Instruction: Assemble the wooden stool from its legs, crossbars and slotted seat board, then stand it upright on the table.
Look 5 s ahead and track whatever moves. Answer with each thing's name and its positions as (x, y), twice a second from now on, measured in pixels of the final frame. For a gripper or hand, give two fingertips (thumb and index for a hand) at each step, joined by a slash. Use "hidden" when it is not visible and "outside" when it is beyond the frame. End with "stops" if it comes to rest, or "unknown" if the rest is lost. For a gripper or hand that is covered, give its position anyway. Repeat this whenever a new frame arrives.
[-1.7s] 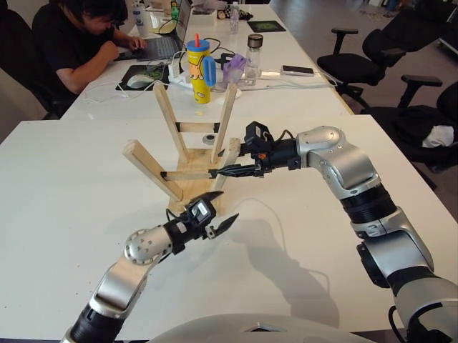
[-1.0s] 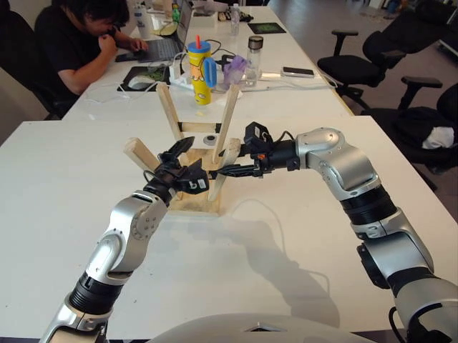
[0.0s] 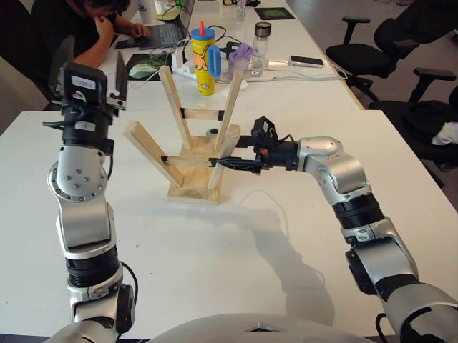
wooden stool: (194, 142) (198, 142) (201, 142) (201, 142) (200, 143) (201, 143) (202, 142) (202, 140) (202, 138) stops
left gripper: (72, 36)/(121, 51) (142, 119)/(170, 130) (198, 185)/(210, 190) (197, 182)/(211, 183) (198, 182)/(211, 184) (197, 182)/(211, 184) (196, 180)/(210, 182) (181, 166)/(193, 168) (155, 146)/(163, 147) (129, 126)/(134, 126) (138, 147)/(143, 147)
right gripper: (216, 161)/(223, 141) (242, 153)/(248, 141) (262, 128)/(266, 123) (250, 60)/(254, 56) (211, 88)/(215, 85) (207, 89)/(211, 86) (245, 119)/(248, 115) (280, 130)/(283, 127) (287, 119)/(290, 117) (293, 109)/(297, 107) (279, 136)/(282, 134)
hand on the left: (97, 18)/(104, 17) (97, 18)/(104, 18) (96, 18)/(104, 18) (99, 20)/(106, 19) (101, 25)/(108, 23) (105, 28)/(111, 27) stops

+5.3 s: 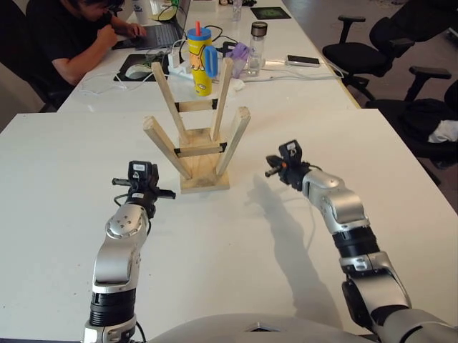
wooden stool: (200, 134) (193, 139) (228, 150) (226, 151) (228, 151) (237, 162) (235, 165) (229, 166) (223, 165) stops
left gripper: (148, 166)/(154, 166) (171, 191)/(174, 194) (184, 189)/(186, 191) (181, 195)/(184, 197) (182, 197)/(185, 199) (180, 198)/(182, 201) (176, 204)/(177, 208) (169, 202)/(171, 210) (157, 184)/(162, 200) (155, 177)/(160, 203) (162, 173)/(171, 199)
right gripper: (266, 159)/(269, 156) (217, 135)/(218, 131) (209, 166)/(211, 164) (273, 173)/(276, 171) (275, 181)/(276, 178) (277, 202)/(278, 198) (287, 209)/(288, 204) (290, 210)/(291, 203) (280, 211)/(283, 200) (263, 212)/(269, 193) (254, 208)/(264, 191)
hand on the left: (107, 27)/(112, 28) (110, 26)/(114, 27) (112, 25)/(117, 26) (109, 27)/(114, 28) (118, 31)/(123, 36) (124, 35)/(129, 41) (123, 35)/(128, 41) (120, 33)/(126, 39) (118, 32)/(123, 37) stops

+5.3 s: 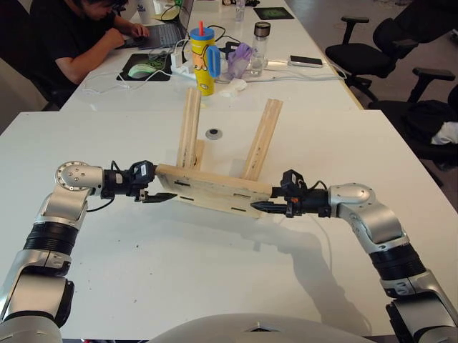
wooden stool: (220, 166) (216, 167) (213, 167) (234, 162) (246, 159) (243, 153) (222, 111) (220, 99) (224, 96) stops
left gripper: (166, 170)/(177, 195) (158, 158)/(164, 167) (149, 146)/(151, 138) (138, 185)/(142, 183) (168, 240)/(172, 250) (205, 221)/(207, 226) (190, 157)/(192, 160) (164, 131)/(168, 132) (140, 106)/(145, 106) (132, 59)/(136, 59) (146, 56)/(151, 56)
right gripper: (250, 204)/(262, 191) (258, 171)/(268, 171) (267, 138)/(273, 150) (324, 95)/(314, 113) (333, 175)/(326, 180) (279, 224)/(280, 221) (254, 163)/(255, 160) (263, 121)/(265, 119) (280, 93)/(283, 92) (300, 90)/(304, 90) (294, 89)/(298, 88)
hand on the left: (116, 31)/(122, 36) (107, 25)/(114, 27) (97, 20)/(106, 19) (95, 17)/(103, 15) (97, 21)/(104, 19) (100, 23)/(107, 21) (116, 35)/(123, 38) (121, 36)/(127, 41) (124, 34)/(130, 39) (133, 40)/(139, 41) (136, 66)/(144, 61)

